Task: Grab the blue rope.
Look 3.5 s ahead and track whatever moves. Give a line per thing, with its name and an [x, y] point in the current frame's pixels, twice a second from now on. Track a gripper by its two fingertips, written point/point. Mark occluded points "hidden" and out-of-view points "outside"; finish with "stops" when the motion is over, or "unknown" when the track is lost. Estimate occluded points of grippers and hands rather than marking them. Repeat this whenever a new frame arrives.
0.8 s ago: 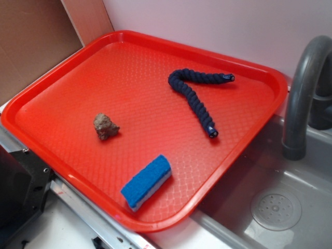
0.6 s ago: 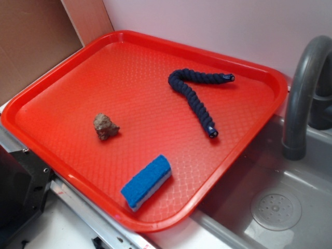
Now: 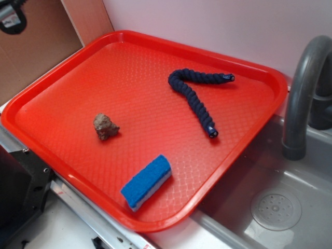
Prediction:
dark blue rope: [196, 93] [196, 93] [196, 93] [196, 93] [196, 93] [196, 94] [195, 93] [153, 79]
robot's right gripper: outside/[27, 15] [96, 1]/[82, 36] [172, 42]/[148, 76] [204, 83]/[178, 111] [219, 98]/[193, 125] [210, 105]/[194, 122] [199, 108]/[190, 120] [150, 64]/[151, 77]

